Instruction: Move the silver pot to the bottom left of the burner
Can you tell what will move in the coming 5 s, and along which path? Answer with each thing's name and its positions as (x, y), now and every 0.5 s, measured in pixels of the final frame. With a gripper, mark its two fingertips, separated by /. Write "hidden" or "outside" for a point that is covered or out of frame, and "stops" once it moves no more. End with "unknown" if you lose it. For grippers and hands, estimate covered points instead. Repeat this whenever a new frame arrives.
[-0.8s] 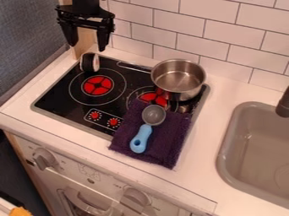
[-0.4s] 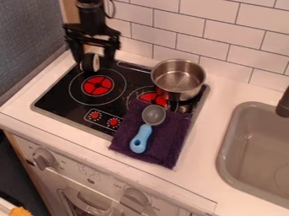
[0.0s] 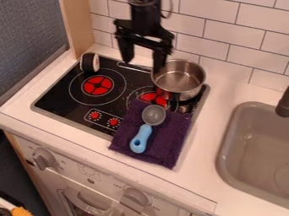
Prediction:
silver pot: (178, 80) (178, 80) (176, 80) (175, 79) (173, 76) (141, 71) (70, 47) (26, 41) (26, 68) (37, 83) (43, 91)
gray scoop with blue handle: (147, 127) (147, 127) (147, 127) (147, 127) (147, 127) (146, 133) (144, 139) stops
black robot gripper: (127, 62)/(157, 73) (165, 75)/(191, 86) (177, 83)/(194, 92) (187, 89)/(196, 96) (188, 86)/(196, 93) (161, 80)/(168, 86) (94, 56)/(100, 58) (48, 52)/(54, 52) (49, 82)/(55, 81) (57, 95)/(65, 96) (56, 95)/(73, 98)

